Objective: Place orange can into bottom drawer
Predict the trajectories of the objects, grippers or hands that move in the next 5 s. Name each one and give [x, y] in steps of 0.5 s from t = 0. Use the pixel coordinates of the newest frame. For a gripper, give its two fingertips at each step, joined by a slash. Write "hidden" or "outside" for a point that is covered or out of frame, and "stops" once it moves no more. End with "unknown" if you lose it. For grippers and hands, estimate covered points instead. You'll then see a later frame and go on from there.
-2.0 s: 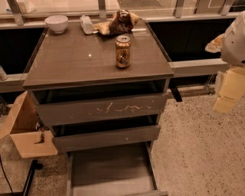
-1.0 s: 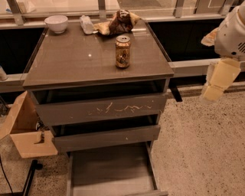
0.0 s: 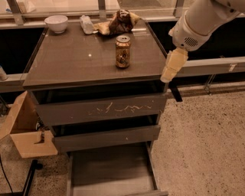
robot gripper with yellow fingers: [164, 80]/[170, 34] [164, 78]/[168, 32] [157, 69]/[159, 27] [148, 62]/[147, 23] [139, 59]/[139, 21] [134, 61]/[134, 24] [130, 63]/[132, 28] [129, 65]/[132, 31] [127, 66]/[134, 34] [126, 64]/[134, 35] [125, 63]/[132, 35]

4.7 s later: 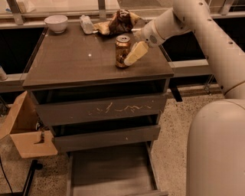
orange can: [123, 52] [123, 52] [123, 52] [123, 52] [122, 52] [121, 52] [120, 52] [119, 52] [122, 46] [130, 40] [136, 45]
robot gripper with yellow fingers: [126, 63]/[134, 35] [124, 63]/[131, 35] [122, 63]/[129, 35] [119, 65]/[125, 37] [118, 63]/[123, 42] [117, 59]/[120, 46] [117, 59]/[120, 46] [116, 58]/[119, 46] [119, 52]/[122, 39] [126, 48]/[129, 33] [131, 54]/[134, 37]

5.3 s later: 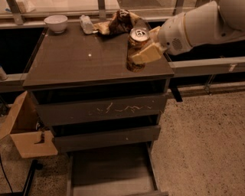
orange can: [138, 50] [136, 63] [133, 76] [131, 90] [130, 108] [129, 111] [128, 121] [128, 133] [127, 144] [127, 153] [125, 159]
robot gripper with yellow fingers: [131, 60]/[135, 41] [129, 72]/[133, 54] [126, 85]/[131, 67] [125, 99]/[129, 81] [125, 116]/[128, 100] [124, 119]/[128, 103] [123, 129]/[127, 114] [122, 140]/[126, 126] [121, 152]/[125, 137] [121, 160]/[125, 146] [119, 165]/[123, 152]

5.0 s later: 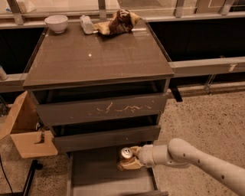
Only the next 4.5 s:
orange can: [125, 159] [125, 163] [126, 166] [126, 169] [126, 171] [126, 173] [125, 173] stops
robot gripper with yellow fingers: [119, 165]/[123, 152] [121, 170]/[123, 157] [121, 173]/[124, 160] [123, 175]/[124, 163] [123, 177]/[124, 166] [123, 179]/[124, 167] [122, 178]/[123, 167] stops

